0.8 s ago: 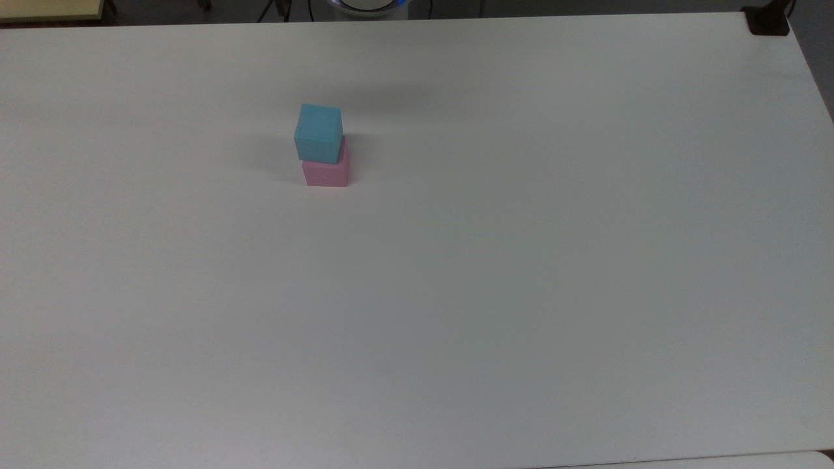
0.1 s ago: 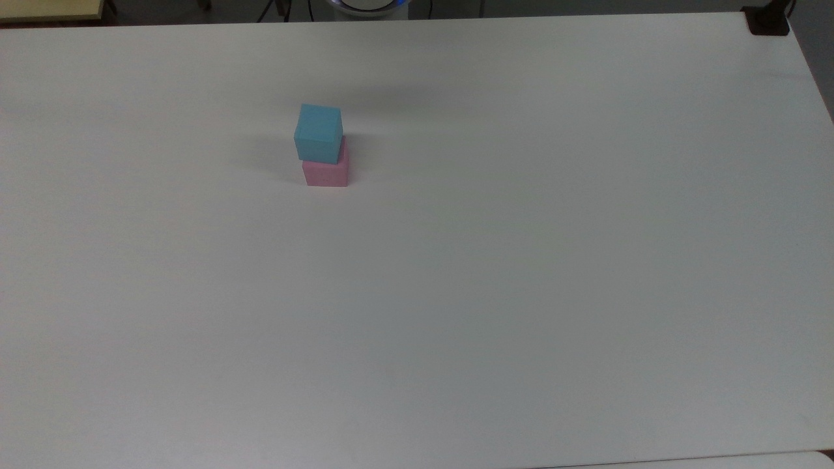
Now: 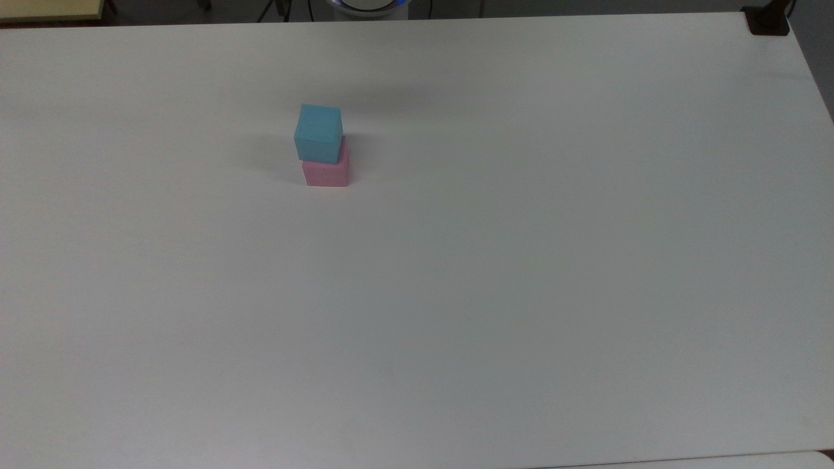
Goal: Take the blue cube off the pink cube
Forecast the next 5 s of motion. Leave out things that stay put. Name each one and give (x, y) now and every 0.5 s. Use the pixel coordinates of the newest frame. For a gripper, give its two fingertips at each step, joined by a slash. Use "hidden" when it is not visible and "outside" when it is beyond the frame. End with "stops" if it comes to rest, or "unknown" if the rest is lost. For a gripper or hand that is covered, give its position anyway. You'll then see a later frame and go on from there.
blue cube: (319, 133) (319, 133) (319, 133) (319, 133) (319, 133) (319, 133) (321, 133) (305, 129) (250, 163) (215, 203) (218, 213)
gripper: (206, 2)/(278, 8) (206, 2)/(278, 8) (206, 2)/(278, 8) (205, 7)/(279, 6) (247, 87)/(310, 89) (270, 107)/(328, 111) (298, 122)/(354, 127) (304, 129)/(338, 132) (221, 148)/(258, 150) (198, 205)/(233, 203) (195, 210)/(244, 206)

